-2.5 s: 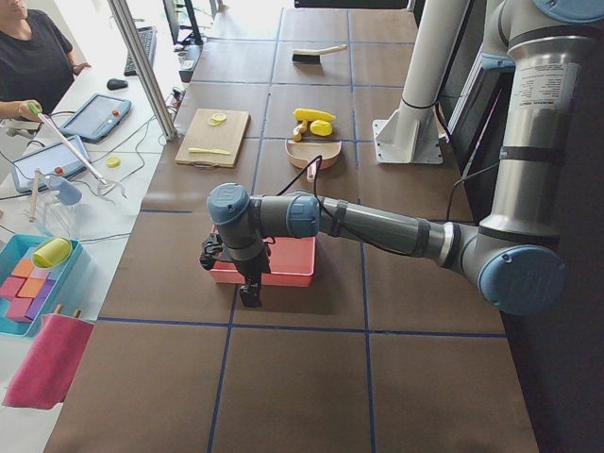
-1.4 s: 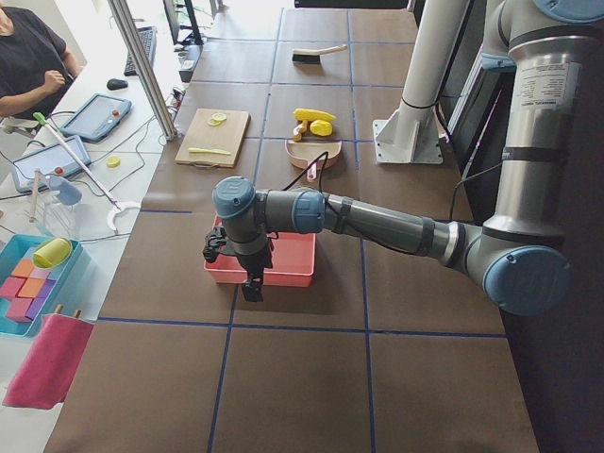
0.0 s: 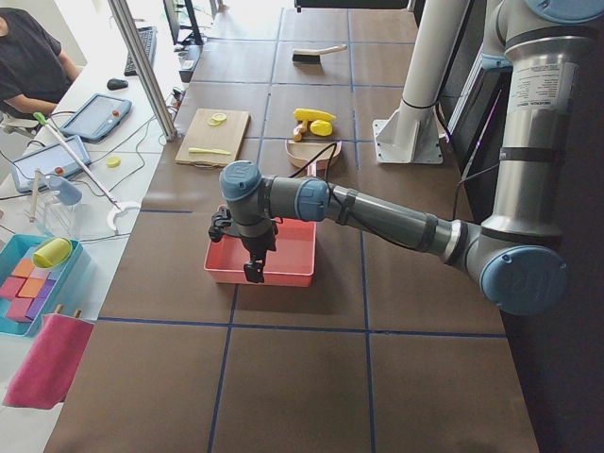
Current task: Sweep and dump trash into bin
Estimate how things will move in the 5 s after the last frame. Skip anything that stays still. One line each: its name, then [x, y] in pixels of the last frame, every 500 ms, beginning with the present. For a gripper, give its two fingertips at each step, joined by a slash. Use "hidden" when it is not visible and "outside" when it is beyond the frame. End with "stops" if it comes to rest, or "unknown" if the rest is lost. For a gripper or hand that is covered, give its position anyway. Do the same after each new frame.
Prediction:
hand brush with black bristles: [317, 54] [317, 54] [317, 54] [317, 54] [317, 54] [317, 54] [317, 54] [317, 54] [317, 55] [317, 63] [318, 66]
robot's left gripper: [261, 282]/[272, 254] [264, 233]/[281, 211] [272, 188]/[294, 173] [286, 168]/[308, 158] [287, 166]/[309, 157] [284, 163]/[307, 156] [284, 162]/[307, 155] [283, 164]/[305, 157] [283, 164]/[306, 158] [295, 167]/[317, 160] [306, 169]/[328, 164]
robot's right gripper: [300, 10]/[299, 3] [301, 12]/[299, 4] [305, 19]/[303, 11] [312, 25]/[312, 17] [321, 35]/[321, 27] [328, 42]/[328, 34] [335, 47]/[335, 39] [338, 53]/[337, 43] [338, 53]/[338, 49] [340, 59]/[339, 56] [340, 61]/[339, 59]

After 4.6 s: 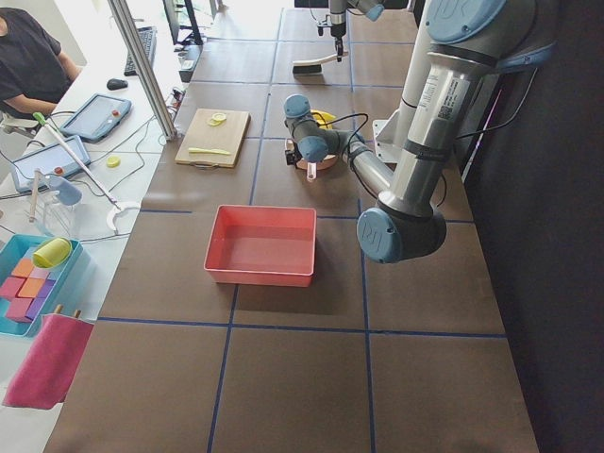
hand brush with black bristles: [317, 64] [319, 66] [320, 69] [321, 74] [320, 83] [321, 92] [323, 100] [324, 106] [326, 113] [324, 117] [321, 121]
robot's left gripper: [298, 168]/[320, 162] [307, 170]/[329, 165] [306, 173]/[326, 169] [306, 173]/[319, 171] [305, 173]/[313, 172] [306, 173]/[314, 172] [306, 172]/[314, 171] [305, 171]/[313, 170] [305, 168]/[313, 167] stops
robot's right gripper: [340, 60]/[339, 58] [340, 61]/[339, 59] [343, 62]/[342, 60] [347, 69]/[346, 67] [346, 79]/[345, 77] [348, 91]/[347, 88] [350, 99]/[350, 95] [352, 107]/[352, 103] [350, 112]/[350, 108] [348, 117]/[348, 114] [345, 121]/[345, 117]

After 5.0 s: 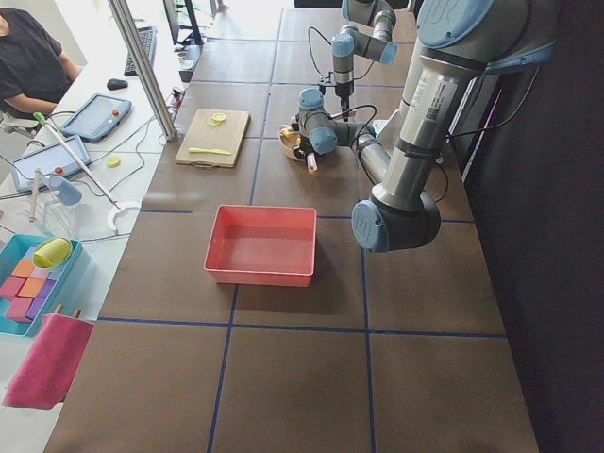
hand brush with black bristles: [321, 121] [320, 121] [318, 121] [317, 122] [316, 122] [317, 118] [318, 110] [319, 99] [316, 83] [312, 68] [311, 62]
beige dustpan: [307, 147] [307, 147] [307, 147] [307, 147] [307, 147] [306, 147] [305, 146] [304, 144] [290, 140] [275, 137] [260, 147]
yellow toy corn cob: hidden hidden hidden hidden [308, 138] [307, 138] [306, 137] [305, 136] [292, 131] [278, 127] [263, 137]
yellow oval toy food: hidden hidden hidden hidden [303, 143] [302, 143] [302, 142] [302, 141] [289, 136] [276, 133] [261, 142]
tan toy ginger root: [288, 134] [286, 135] [285, 135] [285, 134] [284, 134] [285, 135] [287, 134] [289, 133] [277, 127] [265, 122] [251, 131]
robot's left gripper: [307, 165]/[315, 164] [307, 165]/[315, 164] [308, 165]/[315, 164] [308, 165]/[316, 164] [308, 165]/[316, 164] [308, 165]/[316, 163] [308, 164]/[316, 162] [308, 161]/[316, 160] [304, 155]/[312, 154] [286, 154]/[294, 152] [271, 166]/[280, 164]
robot's right gripper: [345, 121]/[345, 117] [345, 122]/[344, 119] [344, 125]/[344, 121] [342, 128]/[342, 124] [343, 122]/[343, 118] [345, 118]/[345, 114] [347, 112]/[347, 108] [347, 99]/[347, 96] [345, 83]/[345, 79] [338, 69]/[339, 65] [336, 61]/[336, 57]

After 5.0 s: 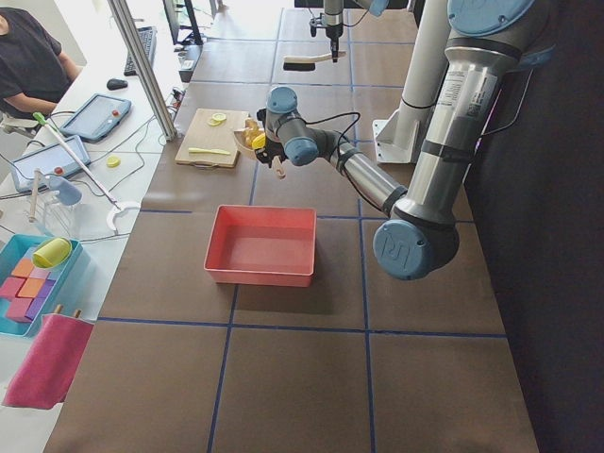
beige dustpan: [260, 147] [258, 178] [257, 208] [254, 235] [253, 253] [258, 258] [260, 228] [261, 197] [269, 177] [284, 169] [299, 160]
yellow toy corn cob: [262, 138] [262, 168] [262, 198] [260, 224] [264, 241] [279, 244] [278, 241] [276, 238] stops
yellow oval toy food: [261, 143] [262, 173] [263, 203] [260, 229] [267, 246] [293, 251] [297, 248] [301, 244] stops
tan toy ginger root: [250, 131] [251, 160] [252, 188] [250, 215] [260, 232] [290, 234] [290, 231] stops
robot's left gripper: [271, 167]/[279, 165] [267, 196]/[277, 194] [275, 230]/[285, 227] [276, 255]/[286, 251] [268, 280]/[279, 279] [252, 276]/[265, 278] [241, 267]/[254, 271] [240, 223]/[252, 225] [270, 182]/[280, 182] [296, 169]/[305, 169] [299, 168]/[308, 168]

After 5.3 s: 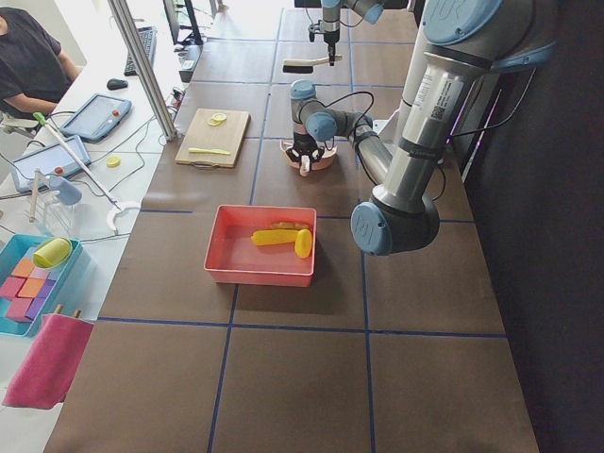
hand brush with black bristles: [310, 64] [310, 64] [310, 64] [310, 64] [309, 63] [309, 63] [311, 59] [315, 55] stops
robot's left gripper: [302, 170]/[310, 170] [307, 169]/[315, 168] [308, 166]/[316, 166] [309, 166]/[317, 166] [303, 165]/[323, 164] [294, 159]/[317, 159] [274, 167]/[299, 165] [257, 206]/[283, 198] [251, 222]/[278, 211] stops
robot's right gripper: [332, 64]/[332, 61] [333, 64]/[333, 61] [333, 64]/[333, 61] [333, 64]/[333, 61] [333, 65]/[333, 61] [332, 63]/[332, 60] [334, 58]/[334, 55] [338, 54]/[338, 51] stops

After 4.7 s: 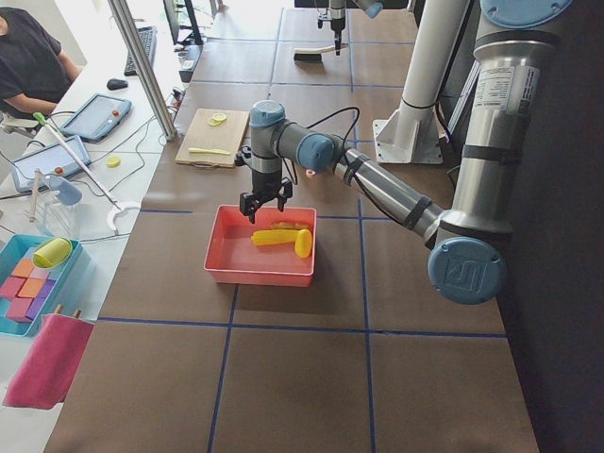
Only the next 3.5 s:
robot's left gripper: [254, 223]/[280, 212] [251, 227]/[277, 215] [246, 278]/[266, 252] [257, 322]/[266, 288] [264, 335]/[267, 300] [262, 327]/[265, 293] [268, 335]/[271, 300] [270, 336]/[274, 301]
robot's right gripper: [338, 54]/[339, 49] [336, 51]/[337, 42] [330, 35]/[332, 28] [327, 13]/[327, 4] [323, 5]/outside stops

